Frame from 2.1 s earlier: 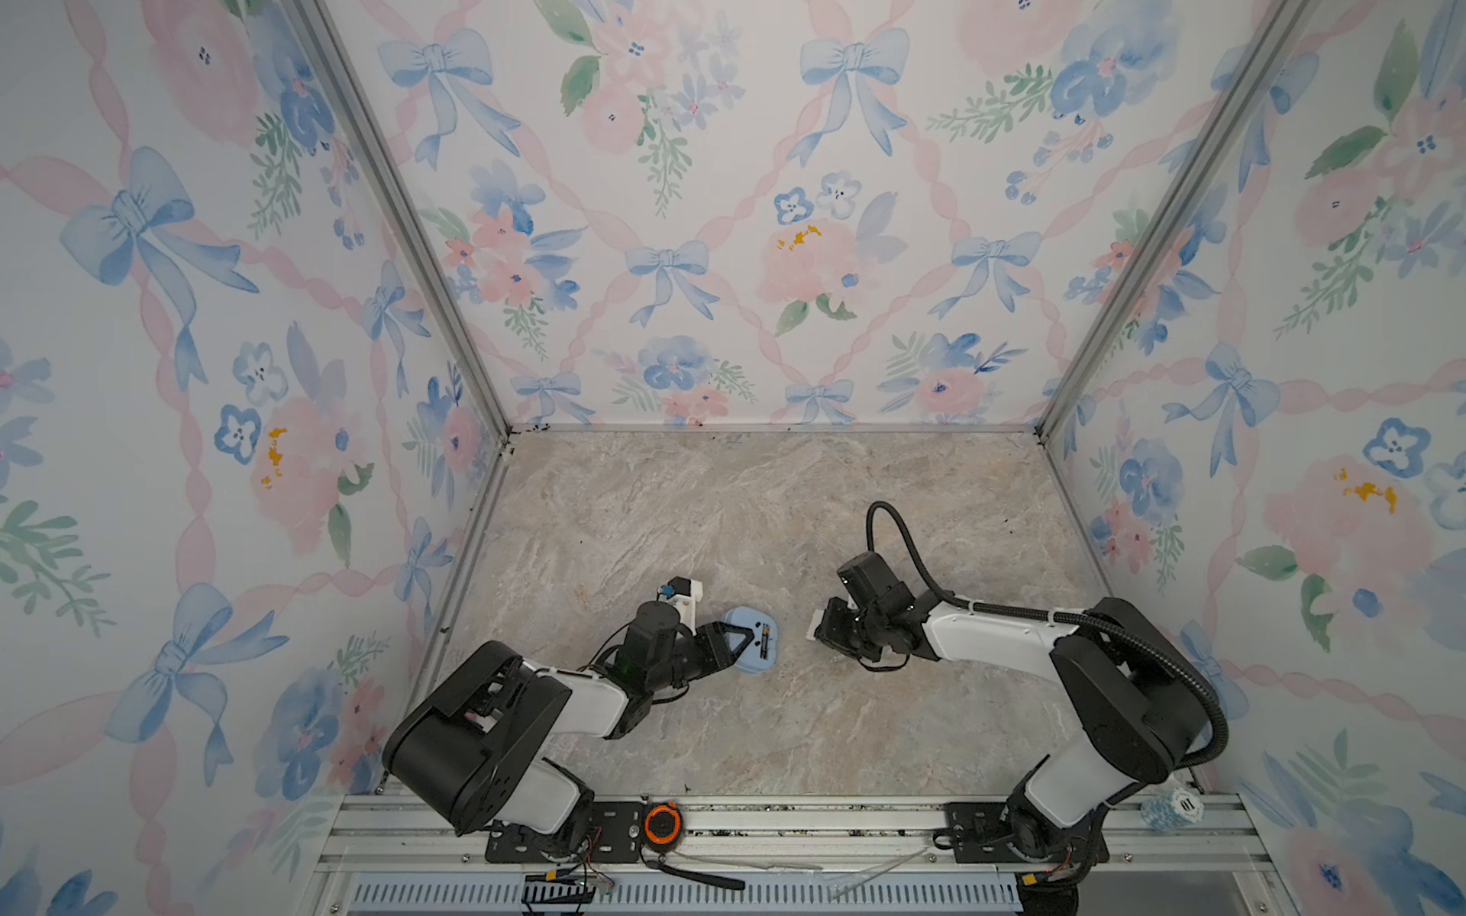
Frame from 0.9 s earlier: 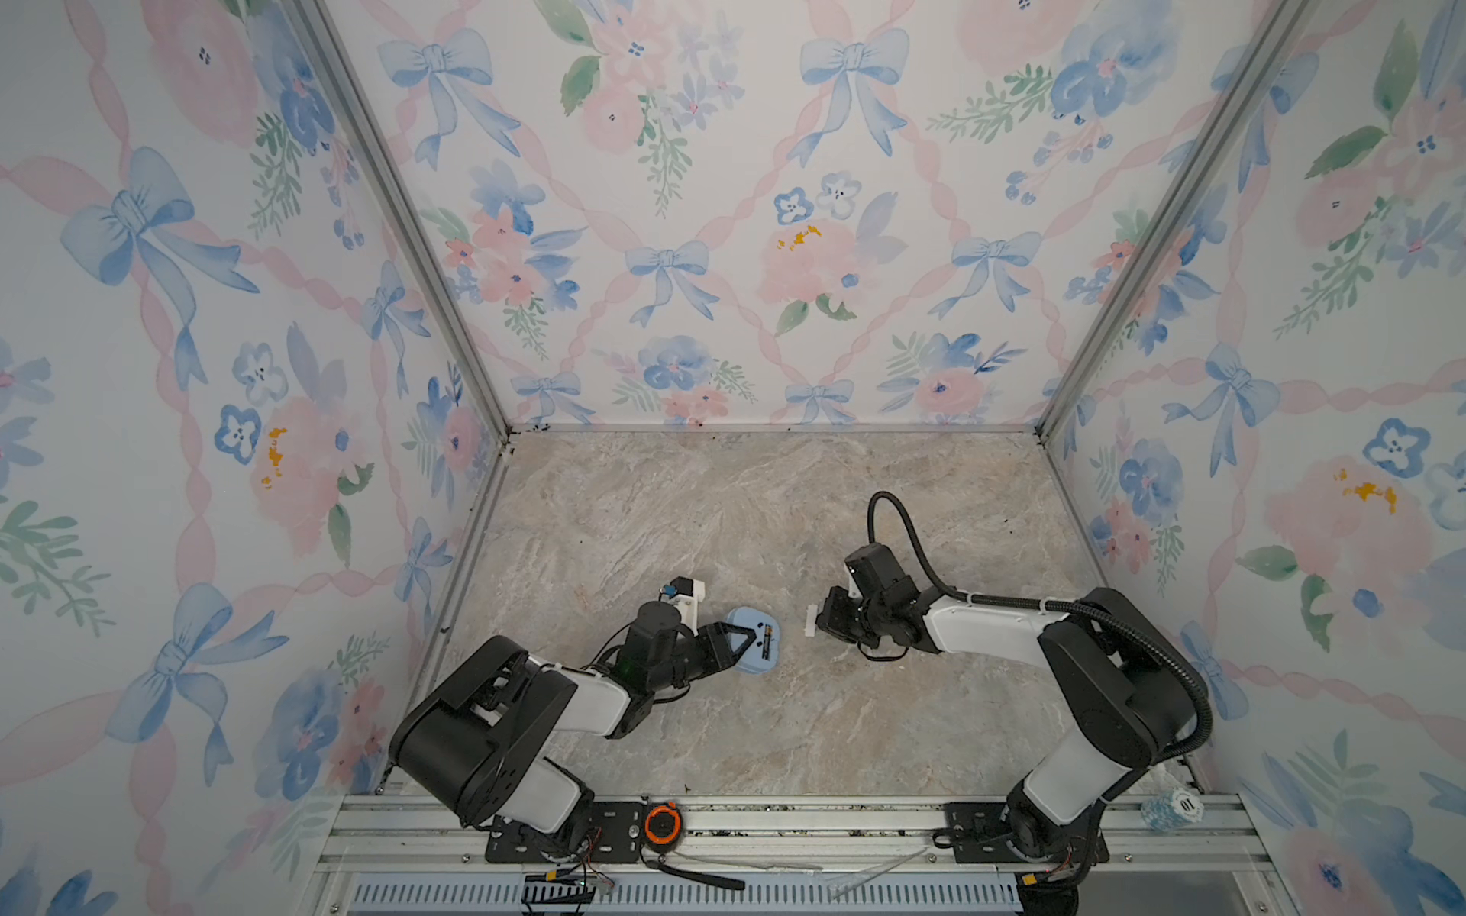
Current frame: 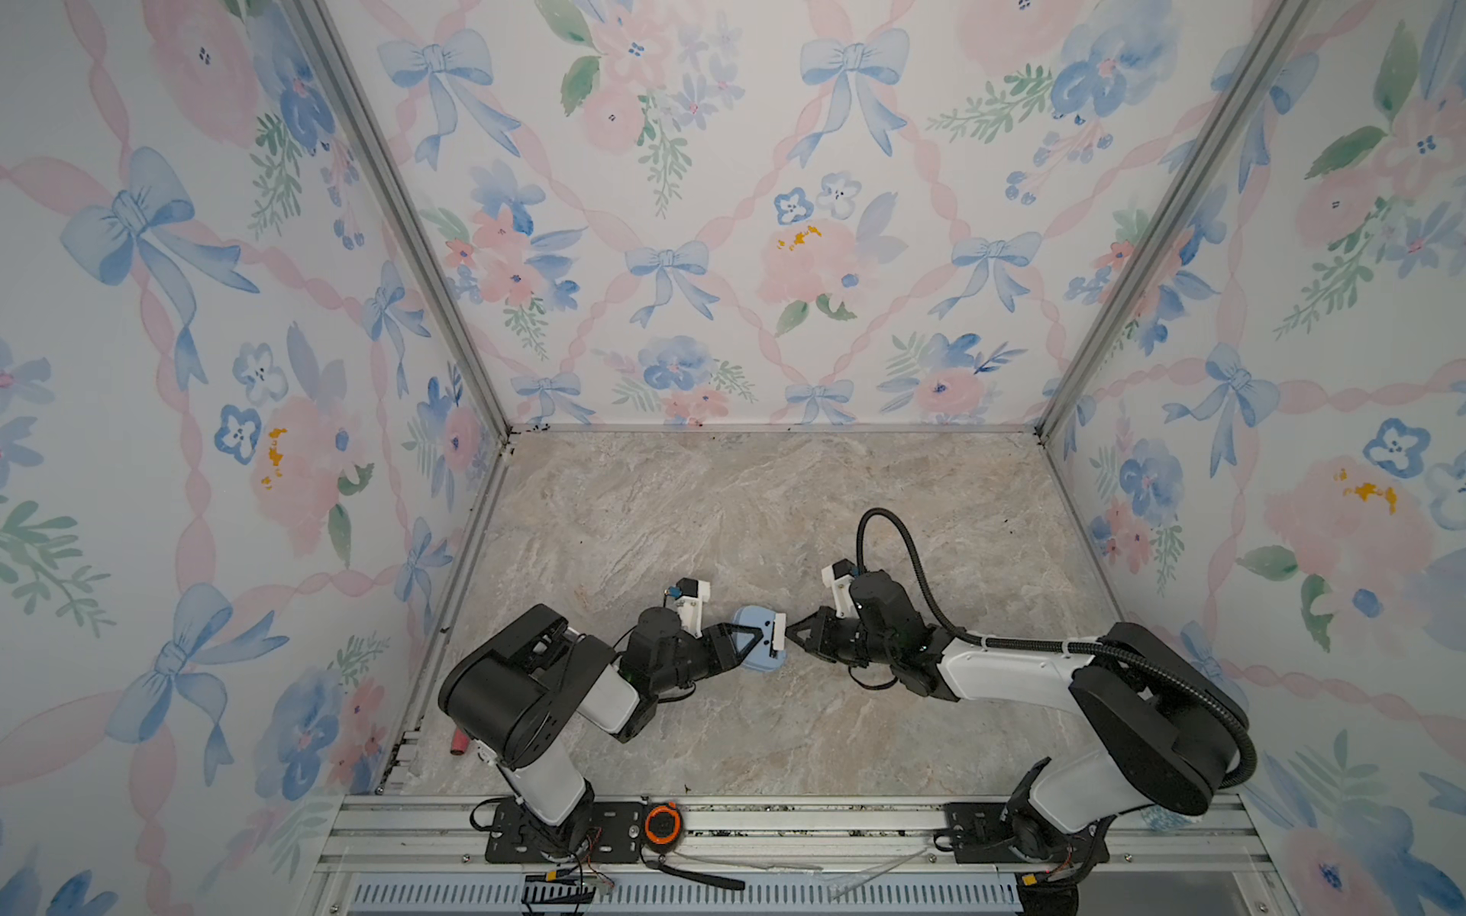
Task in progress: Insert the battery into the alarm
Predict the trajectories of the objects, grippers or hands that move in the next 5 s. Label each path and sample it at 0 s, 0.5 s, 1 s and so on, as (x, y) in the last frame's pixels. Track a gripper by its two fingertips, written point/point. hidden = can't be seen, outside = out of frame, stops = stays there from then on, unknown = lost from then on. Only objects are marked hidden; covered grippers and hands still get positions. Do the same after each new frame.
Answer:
light blue alarm clock: (758, 639) (758, 639) (756, 639) (756, 639) (754, 635) (746, 629) (738, 627) (725, 628) (720, 651) (716, 659) (717, 663)
small white battery cover: (779, 632) (779, 634) (777, 638) (775, 639) (772, 637) (766, 627) (758, 624) (744, 616) hidden hidden hidden
robot's left gripper: (748, 640)/(760, 636) (748, 641)/(760, 636) (748, 641)/(760, 636) (748, 641)/(760, 636) (747, 640)/(758, 635) (739, 632)/(751, 625) (727, 630)/(741, 621) (722, 636)/(734, 621) (718, 659)/(730, 641) stops
robot's right gripper: (786, 632)/(787, 632) (786, 635)/(787, 635) (784, 637)/(785, 638) (782, 641)/(783, 642) (779, 640)/(780, 641) (769, 629)/(770, 630) (769, 636)/(782, 638) (732, 718)/(766, 666) (728, 687)/(749, 642) (722, 675)/(737, 646) (727, 671)/(738, 650)

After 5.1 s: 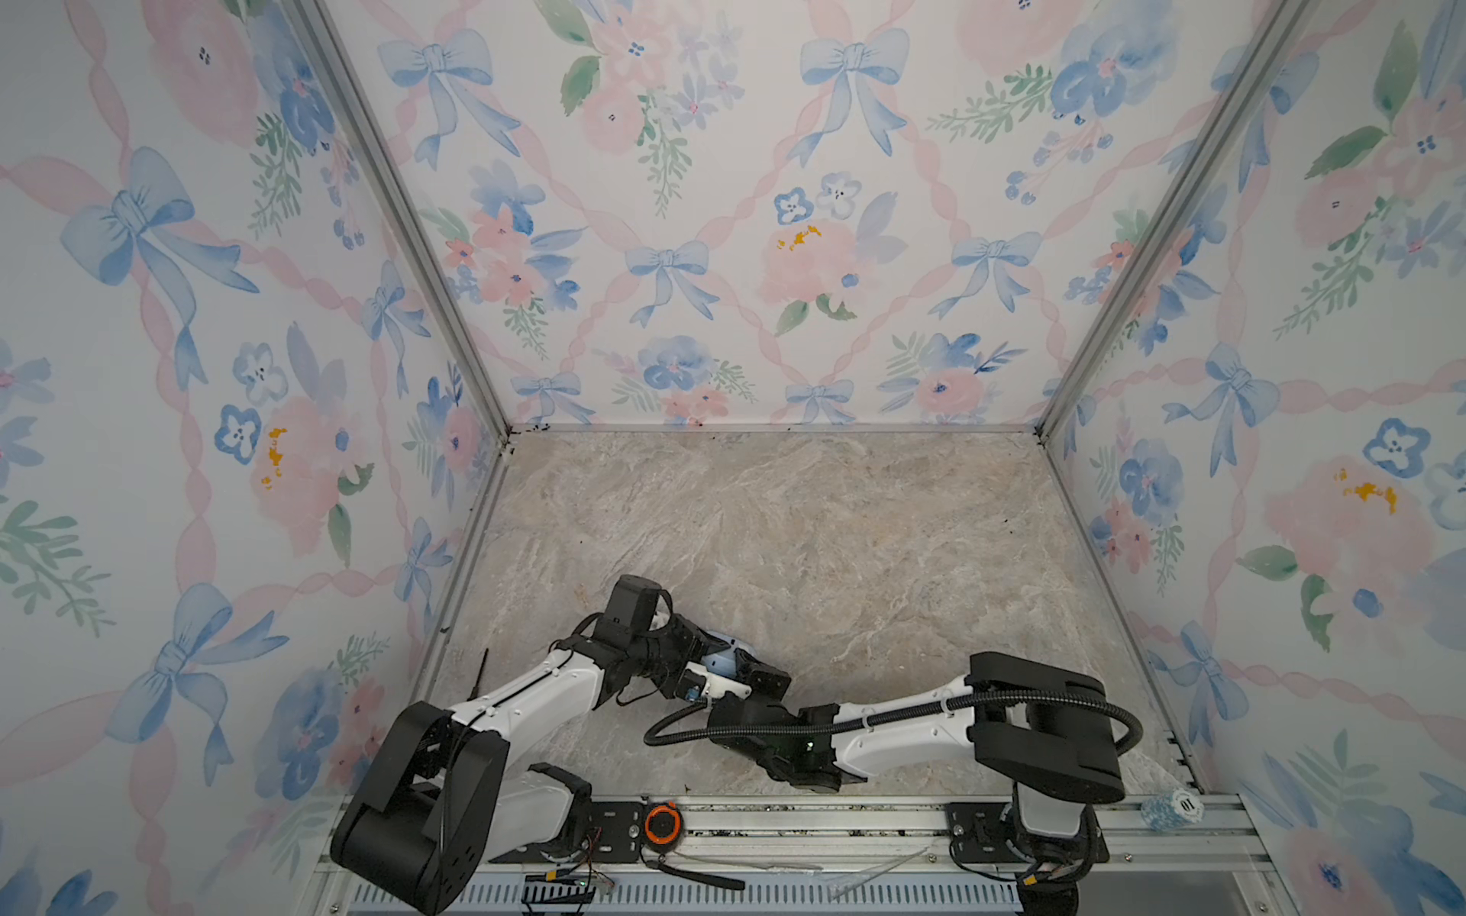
light blue alarm clock: (717, 664) (731, 650) (809, 600) (792, 607) (775, 615) (783, 609) stops
robot's left gripper: (719, 667)/(728, 646) (718, 652)/(739, 620) (693, 609)/(720, 582) (692, 637)/(718, 612) (700, 646)/(726, 623) (715, 639)/(739, 620) (718, 638)/(743, 620) (715, 635)/(741, 618) (630, 572)/(680, 551) (540, 582)/(598, 566) (558, 556)/(614, 550)
robot's right gripper: (728, 672)/(739, 651) (742, 660)/(757, 639) (803, 608)/(823, 604) (776, 622)/(788, 633) (771, 618)/(783, 630) (785, 609)/(797, 620) (796, 609)/(813, 627) (803, 607)/(836, 633) (919, 549)/(967, 562) (1002, 586)/(1065, 604) (944, 553)/(1001, 549)

